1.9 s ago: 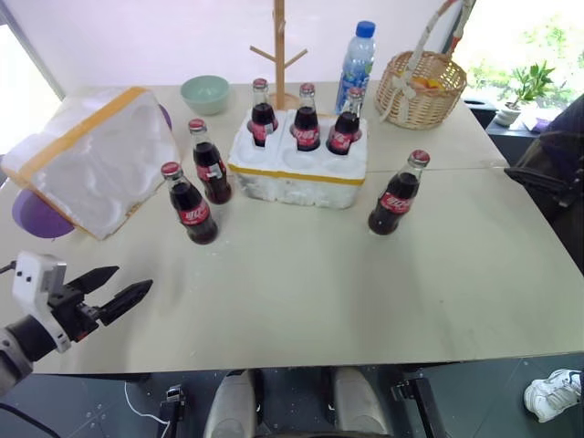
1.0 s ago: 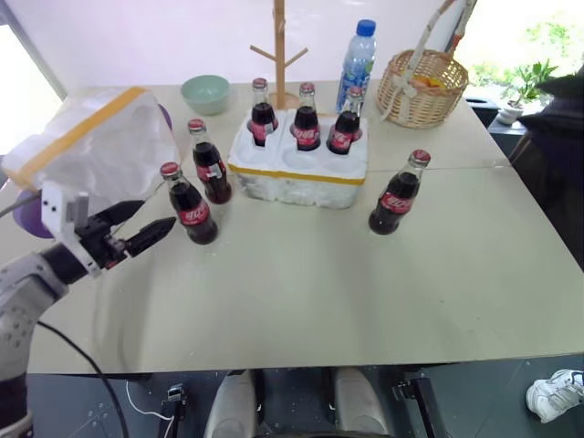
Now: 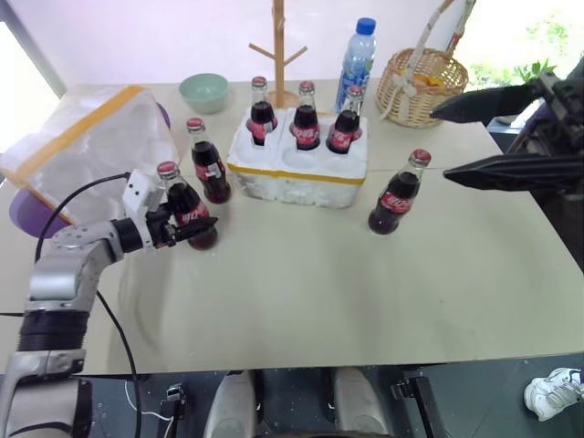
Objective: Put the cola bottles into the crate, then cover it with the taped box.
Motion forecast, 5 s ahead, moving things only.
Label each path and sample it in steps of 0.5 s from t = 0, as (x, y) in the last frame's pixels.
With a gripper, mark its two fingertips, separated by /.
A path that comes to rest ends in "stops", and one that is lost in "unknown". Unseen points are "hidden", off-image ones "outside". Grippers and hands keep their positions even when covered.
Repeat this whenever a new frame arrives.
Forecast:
glass cola bottle: (189, 209) (268, 127) (307, 113) (310, 139) (308, 143) (310, 144) stops
glass cola bottle: (208, 164) (215, 162) (216, 160) (219, 160) (215, 160) (220, 159) (219, 160) (214, 155) (195, 98) (232, 95) (264, 117)
glass cola bottle: (397, 196) (403, 197) (406, 197) (408, 197) (403, 196) (407, 197) stops
white foam box with yellow tape: (89, 160) (94, 156) (96, 154) (100, 153) (97, 154) (102, 151) stops
left gripper: (191, 202)/(219, 218) (277, 127)/(304, 139) (313, 114)/(340, 125) (309, 133)/(341, 146) (253, 144)/(282, 165) (202, 155)/(235, 171) (201, 153)/(234, 169) (205, 154)/(232, 168) (197, 102)/(221, 117) (229, 100)/(254, 118) (254, 120)/(279, 140)
right gripper: (430, 113)/(443, 173) (423, 123)/(426, 180) (418, 129)/(413, 182) (419, 129)/(409, 179) (415, 134)/(403, 180) (408, 135)/(397, 178) (407, 136)/(395, 179) (408, 137)/(396, 179) (407, 139)/(395, 182) (411, 145)/(396, 186) (412, 150)/(394, 190)

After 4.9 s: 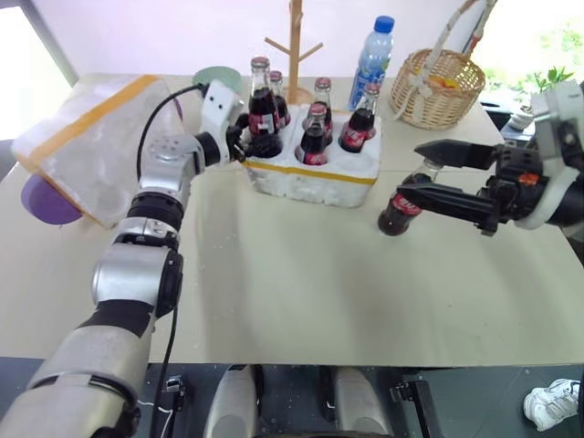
glass cola bottle: (314, 143) (314, 143) (309, 143) (309, 143) (311, 144) (309, 146) (309, 146) (309, 146) (307, 144) (303, 142) (299, 143)
glass cola bottle: (264, 113) (264, 134) (260, 135) (260, 135) (263, 137) (262, 139) (262, 139) (262, 139) (257, 137) (254, 135) (250, 136)
glass cola bottle: (409, 197) (409, 197) (404, 196) (404, 196) (406, 197) (404, 197) (407, 196) (409, 195) (384, 165) (350, 135) (345, 144)
white foam box with yellow tape: (101, 150) (101, 150) (96, 152) (96, 152) (100, 152) (99, 154) (99, 154) (99, 154) (92, 154) (87, 154) (83, 157)
left gripper: (254, 118)/(278, 138) (253, 130)/(283, 151) (207, 120)/(234, 147) (200, 124)/(220, 159) (246, 146)/(256, 185) (273, 156)/(279, 193) (278, 157)/(285, 195) (283, 159)/(291, 198) (275, 157)/(286, 195) (261, 156)/(275, 194) (179, 157)/(201, 196)
right gripper: (413, 149)/(396, 188) (404, 156)/(388, 196) (401, 155)/(386, 196) (416, 152)/(394, 191) (474, 181)/(438, 209) (517, 226)/(473, 236) (469, 209)/(432, 218) (420, 191)/(391, 200) (384, 164)/(358, 174) (349, 140)/(325, 151) (400, 111)/(376, 137)

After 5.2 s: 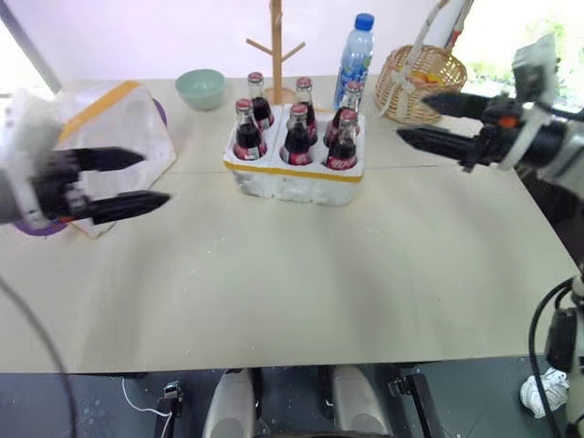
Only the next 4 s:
glass cola bottle: (297, 143) (300, 142) (303, 142) (303, 142) (305, 142) (311, 142) (311, 142) hidden hidden
glass cola bottle: (248, 136) (251, 135) (254, 134) (254, 134) (255, 134) (262, 134) (262, 134) hidden hidden
glass cola bottle: (343, 147) (346, 146) (348, 146) (348, 146) (349, 146) (356, 148) (356, 148) hidden hidden
white foam box with yellow tape: (82, 158) (85, 156) (87, 153) (87, 153) (89, 110) (178, 5) (292, 38) (315, 75) (310, 114)
left gripper: (146, 158)/(172, 196) (0, 190)/(6, 234) (5, 195)/(40, 218) (47, 193)/(60, 212) (55, 167)/(66, 179) (120, 23)/(130, 38) (207, 43)/(210, 55) (225, 69)/(228, 85) (220, 95)/(224, 120)
right gripper: (421, 99)/(396, 131) (410, 97)/(395, 141) (413, 97)/(396, 141) (422, 99)/(400, 148) (428, 128)/(405, 170) (430, 125)/(403, 163) (455, 147)/(424, 181) (456, 150)/(424, 182) (450, 149)/(418, 180)

